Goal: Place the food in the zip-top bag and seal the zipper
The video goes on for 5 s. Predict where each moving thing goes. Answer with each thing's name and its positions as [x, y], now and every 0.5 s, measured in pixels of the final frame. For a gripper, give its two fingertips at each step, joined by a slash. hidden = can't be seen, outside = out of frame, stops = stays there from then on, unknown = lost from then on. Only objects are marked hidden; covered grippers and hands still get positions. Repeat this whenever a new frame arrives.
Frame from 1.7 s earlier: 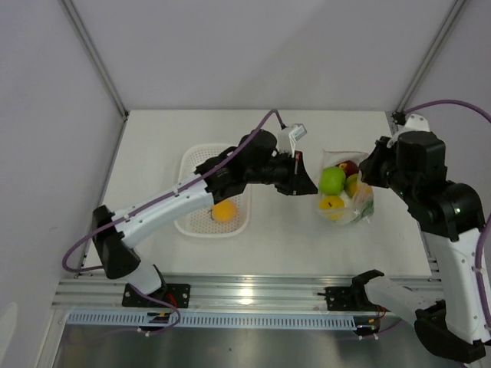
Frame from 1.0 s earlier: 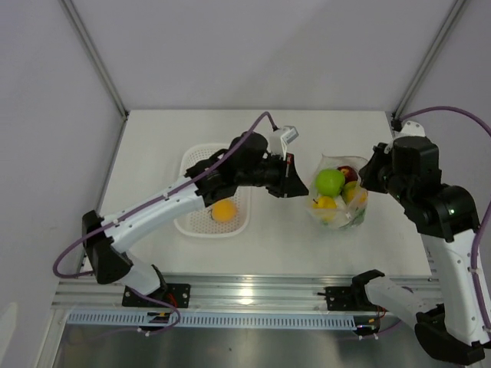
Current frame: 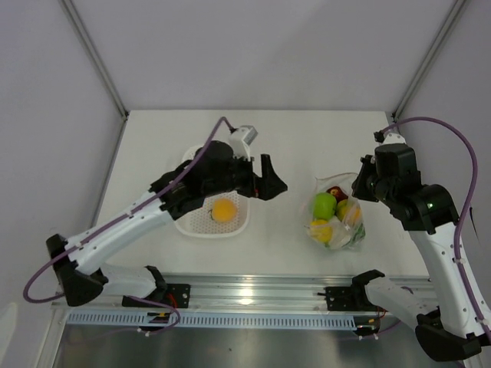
orange fruit: [223, 210] [223, 210] [223, 210] [224, 210] [225, 208] [228, 191] [279, 189] [317, 190] [321, 200] [322, 209] [324, 213]
robot's left gripper: [262, 180]/[285, 186] [211, 203]/[237, 197] [210, 214]/[236, 209] [213, 212]/[238, 206] [214, 211]/[236, 207] [214, 192]/[236, 187] [281, 174]/[302, 178] [309, 189]/[331, 197] [311, 198]/[336, 208] [288, 195]/[315, 206] [279, 194]/[300, 202]
robot's right gripper: [354, 184]/[354, 184] [351, 184]/[351, 184] [350, 184]/[350, 184] [349, 185]/[349, 185] [348, 185]/[348, 185] [346, 184]/[346, 184] stops

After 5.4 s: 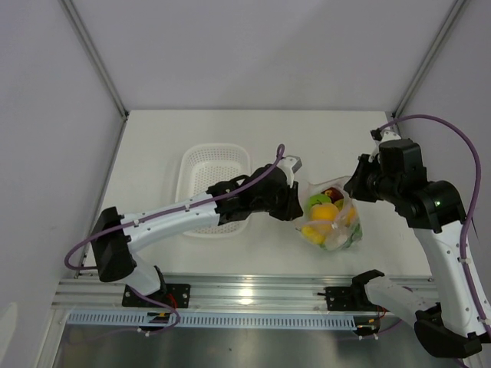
orange fruit: [324, 217] [321, 214] [326, 203] [329, 198] [316, 215] [316, 209] [313, 212] [312, 218] [328, 222] [317, 222] [308, 221]
clear zip-top bag of toy food: [331, 214] [317, 213] [315, 200] [323, 191] [314, 208] [317, 200] [316, 205] [314, 212] [321, 212] [315, 214] [313, 214]
robot's left gripper: [299, 211]/[301, 212] [312, 200]/[312, 200] [297, 192]/[297, 192] [289, 210]/[289, 210] [297, 193]/[297, 193] [297, 200]/[297, 200] [292, 202]/[292, 202] [283, 211]/[283, 211] [291, 201]/[291, 201] [292, 203]/[303, 208] [280, 199]/[301, 206]
robot's right gripper: [346, 186]/[346, 186] [346, 176]/[346, 176] [335, 167]/[335, 167] [331, 186]/[331, 186] [335, 169]/[335, 169] [327, 174]/[327, 174] [323, 180]/[323, 180] [323, 190]/[323, 190] [336, 179]/[336, 179] [327, 177]/[327, 177] [324, 182]/[324, 182]

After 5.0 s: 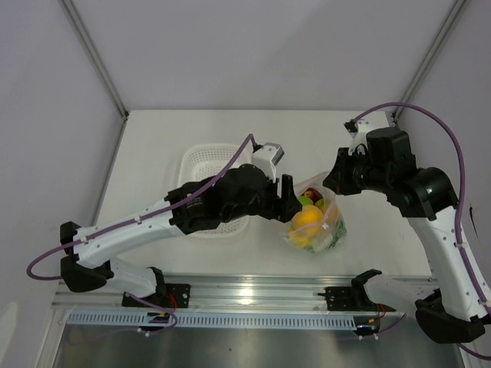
orange fruit: [308, 221] [308, 222] [312, 222] [313, 216] [308, 207] [301, 218] [280, 257] [251, 292] [247, 294] stops
clear zip-top bag of toy food: [313, 214] [313, 215] [313, 215] [308, 212] [299, 207] [294, 215] [282, 238] [265, 257] stops
robot's left gripper: [280, 199]/[301, 206] [276, 218]/[284, 221] [298, 231]/[298, 231] [283, 202]/[283, 202] [297, 190]/[297, 190] [301, 183]/[301, 183] [293, 186]/[293, 186] [255, 188]/[261, 190] [227, 263]/[227, 263] [217, 306]/[230, 308] [212, 294]/[228, 288]
robot's right gripper: [324, 182]/[324, 182] [323, 185]/[323, 185] [322, 185]/[322, 185] [325, 178]/[325, 178] [303, 185]/[303, 185] [302, 188]/[302, 188] [302, 185]/[302, 185] [297, 196]/[299, 196] [282, 226]/[284, 224] [277, 237]/[283, 232] [282, 236]/[289, 231]

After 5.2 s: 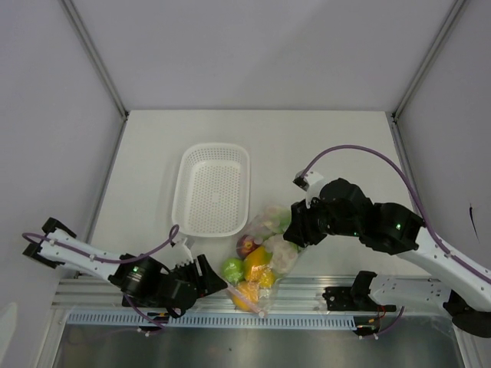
orange fruit: [245, 295] [246, 296] [247, 296] [247, 290] [245, 278] [259, 260] [279, 238] [279, 223] [269, 215] [267, 213] [250, 253]
clear zip-top bag of toy food: [262, 258] [263, 258] [264, 258] [264, 256] [265, 250] [271, 239] [282, 224] [290, 218] [286, 223] [285, 219] [268, 237]
robot's left gripper: [213, 287]/[226, 283] [221, 279]/[232, 273] [233, 275]/[233, 275] [234, 268]/[234, 268] [238, 249]/[238, 249] [277, 215]/[277, 215] [298, 190]/[298, 190] [309, 182]/[309, 182] [312, 181]/[312, 181] [299, 179]/[299, 179] [293, 178]/[293, 178]
robot's right gripper: [284, 236]/[291, 231] [286, 237]/[293, 233] [286, 239]/[293, 235] [285, 246]/[291, 242] [279, 244]/[284, 240] [283, 224]/[289, 220] [300, 213]/[308, 209] [297, 207]/[310, 203] [296, 204]/[312, 201] [291, 201]/[309, 199] [287, 201]/[304, 199]

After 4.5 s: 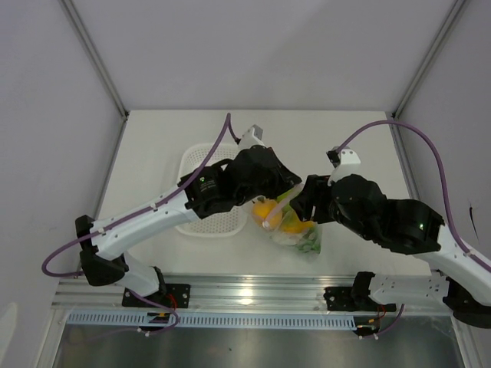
orange fruit: [267, 213] [250, 254] [200, 292] [190, 297] [190, 297] hidden hidden hidden [195, 287] [198, 280] [196, 277]
clear zip-top bag of toy food: [285, 219] [267, 237] [254, 254] [252, 257] [252, 257] [252, 257] [252, 257] [256, 249] [258, 239] [263, 231] [278, 233]
robot's left gripper: [299, 179]/[299, 179] [293, 178]/[293, 178] [294, 178]/[294, 178] [212, 234]/[217, 233] [196, 270]/[204, 268] [166, 255]/[167, 252] [163, 251]/[164, 246] [162, 255]/[163, 250] [175, 263]/[178, 261] [186, 271]/[192, 269] [182, 281]/[209, 275]
robot's right gripper: [291, 201]/[309, 199] [287, 201]/[304, 199] [286, 209]/[303, 206] [288, 225]/[305, 220] [260, 244]/[275, 235] [222, 279]/[240, 260] [203, 288]/[218, 273] [227, 264]/[228, 263] [227, 253]/[227, 253] [262, 214]/[262, 214] [290, 205]/[290, 205]

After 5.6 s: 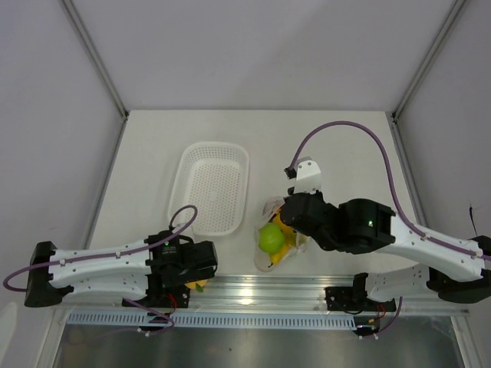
orange fruit: [196, 277] [201, 275] [208, 266] [236, 233] [266, 213] [268, 219] [277, 215] [280, 214] [284, 215] [285, 218] [278, 220]
clear zip-top bag of toy food: [282, 233] [282, 234] [282, 238] [278, 237] [276, 234] [274, 231] [286, 222] [289, 222] [287, 220] [282, 218] [279, 219]
robot's left gripper: [179, 281]/[208, 275] [189, 275]/[212, 269] [196, 270]/[218, 267] [216, 219]/[227, 225] [258, 208]/[271, 219] [257, 216]/[273, 225] [267, 213]/[287, 223] [266, 209]/[287, 220] [276, 216]/[294, 233] [262, 209]/[286, 227] [218, 196]/[242, 207]
robot's right gripper: [293, 207]/[293, 207] [292, 210]/[292, 210] [290, 206]/[290, 206] [285, 206]/[285, 206] [285, 205]/[285, 205] [281, 202]/[281, 202] [289, 197]/[289, 197] [290, 194]/[290, 194] stops

